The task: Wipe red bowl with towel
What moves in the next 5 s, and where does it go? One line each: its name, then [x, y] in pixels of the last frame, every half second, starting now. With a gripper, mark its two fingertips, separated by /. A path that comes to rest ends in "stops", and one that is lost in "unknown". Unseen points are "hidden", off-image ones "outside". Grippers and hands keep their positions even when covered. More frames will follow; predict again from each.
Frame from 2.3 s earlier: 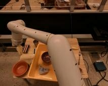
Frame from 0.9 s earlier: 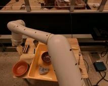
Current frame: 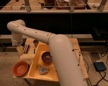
gray towel: [44, 70] [44, 70] [44, 70] [44, 70] [44, 70] [44, 70] [43, 70] [42, 68] [40, 65] [38, 61] [30, 57]
robot's right gripper: [20, 54]/[14, 46] [28, 56]/[21, 47] [38, 66]/[31, 54] [39, 67]/[32, 55] [41, 69]/[35, 58] [42, 72]/[36, 61] [43, 74]/[37, 64] [41, 73]/[37, 67] [40, 71]/[39, 68] [39, 63]/[37, 60] [32, 54]/[30, 51]

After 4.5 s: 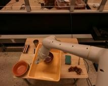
gray towel: [38, 61] [30, 57] [23, 55] [21, 60] [19, 65] [18, 68] [19, 69] [19, 69] [19, 69] [19, 69] [18, 68]
robot's right gripper: [39, 63]/[37, 60] [32, 54]/[30, 51] [25, 56]/[23, 53] [21, 63]/[19, 61] [20, 67]/[18, 64] [19, 68]/[17, 66] [20, 70]/[18, 67] [20, 70]/[18, 67] [20, 70]/[18, 67] [20, 70]/[18, 67] [20, 68]/[18, 66]

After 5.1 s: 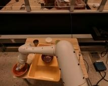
gray towel: [18, 68] [17, 68] [16, 69] [16, 70] [19, 70] [21, 67] [19, 66] [15, 68] [17, 70] [21, 69] [21, 67]
robot's right gripper: [20, 68]/[18, 66] [19, 68]/[17, 65] [17, 69]/[15, 67] [17, 71]/[15, 68] [21, 71]/[18, 68] [22, 67]/[20, 65] [20, 67]/[18, 64] [17, 68]/[14, 65] [18, 71]/[16, 68] [23, 70]/[20, 67] [23, 66]/[21, 64]

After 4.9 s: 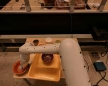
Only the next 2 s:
gray towel: [22, 67] [20, 66] [17, 67] [17, 69] [20, 69]
robot's right gripper: [23, 67]/[21, 65] [22, 66]/[20, 63] [18, 67]/[16, 64] [18, 69]/[16, 67] [22, 70]/[20, 67]

